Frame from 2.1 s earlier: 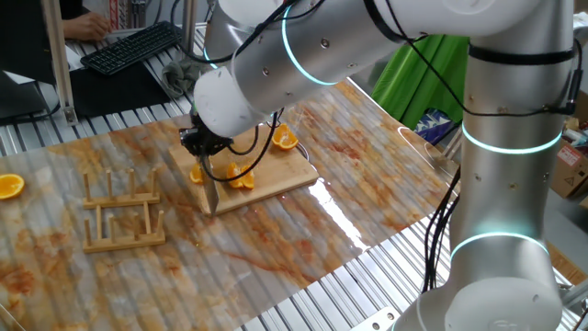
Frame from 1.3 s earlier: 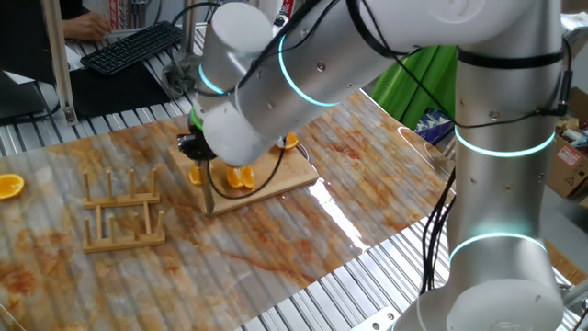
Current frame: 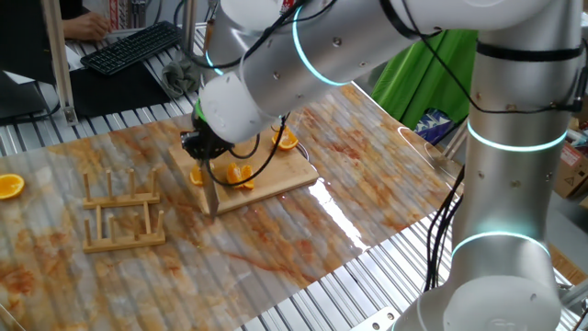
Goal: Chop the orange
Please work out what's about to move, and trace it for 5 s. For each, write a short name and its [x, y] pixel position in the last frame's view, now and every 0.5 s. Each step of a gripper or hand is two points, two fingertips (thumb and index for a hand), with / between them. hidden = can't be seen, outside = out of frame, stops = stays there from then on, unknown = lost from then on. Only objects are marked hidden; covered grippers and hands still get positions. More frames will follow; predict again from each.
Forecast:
steel cleaver knife: [208, 179] [208, 182] [209, 181] [211, 175] [215, 164] [220, 153] [227, 147] [233, 143] [240, 140] [247, 135] [247, 134]
human hand: [105, 27]/[112, 31] [105, 27]/[112, 31] [105, 27]/[112, 31] [105, 27]/[112, 31] [104, 26]/[111, 30] [104, 26]/[110, 30] [106, 25]/[113, 28] [109, 23]/[119, 27] [132, 15]/[145, 13] [147, 24]/[164, 18] [142, 23]/[156, 17]
gripper: [200, 161]/[201, 161] [198, 165]/[199, 165] [199, 163]/[200, 163] [202, 159]/[202, 159] [205, 153]/[206, 153] [208, 145]/[208, 145] [213, 140]/[214, 140] [219, 138]/[219, 138] [225, 135]/[226, 135] [233, 131]/[234, 131] [236, 130]/[236, 130]

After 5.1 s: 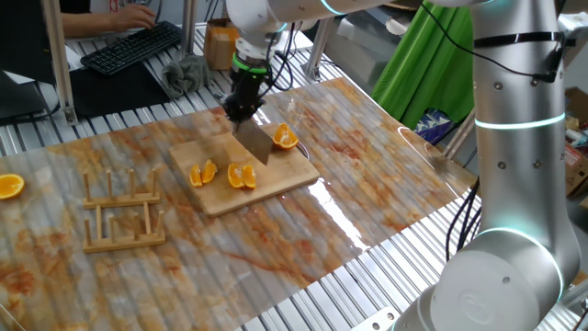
steel cleaver knife: [247, 133] [230, 131] [211, 138] [196, 150] [195, 155] [194, 155] [199, 155] stops
human hand: [141, 23]/[154, 17] [125, 24]/[137, 21] [112, 27]/[124, 27] stops
gripper: [234, 130]/[235, 130] [219, 130]/[220, 130] [200, 137]/[200, 137] [189, 146]/[190, 146] stops

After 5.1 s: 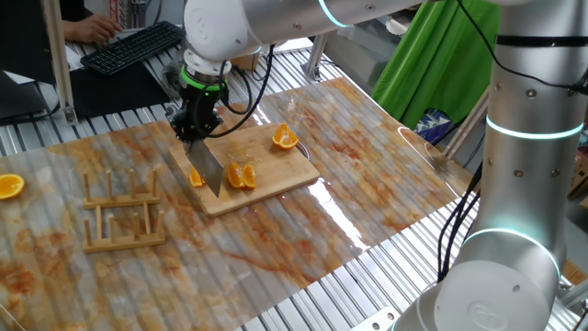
steel cleaver knife: [202, 157] [196, 161] [184, 169] [174, 174] [166, 171] [158, 167] [149, 168] [143, 179] [144, 190] [146, 194] [146, 198]
gripper: [187, 150]/[187, 150] [185, 152]/[186, 152] [176, 158]/[176, 158] [166, 163]/[166, 163] [155, 166]/[155, 166] [154, 159]/[154, 159] [146, 155]/[147, 155] [135, 157]/[135, 157] [138, 170]/[139, 170] [139, 178]/[139, 178] [139, 179]/[140, 179]

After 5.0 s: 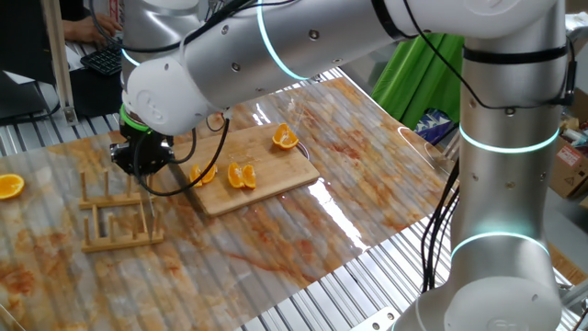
gripper: [139, 180]/[140, 180] [139, 180]/[139, 180] [138, 180]/[139, 180] [135, 179]/[141, 179] [134, 177]/[140, 177] [132, 176]/[139, 176] [131, 176]/[138, 176] [134, 176]/[135, 176] [133, 176]/[136, 176] [129, 175]/[139, 175] [136, 167]/[143, 167]

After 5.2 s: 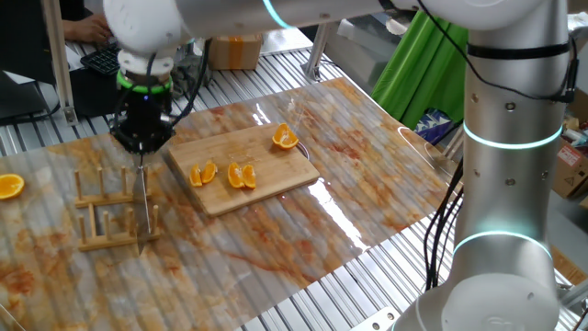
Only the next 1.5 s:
human hand: [107, 30]/[119, 29] [110, 28]/[122, 27] [128, 26]/[141, 22] [145, 25]/[161, 18]
gripper: [142, 161]/[143, 161] [150, 148]/[150, 148] [166, 138]/[166, 138] [181, 134]/[181, 134]

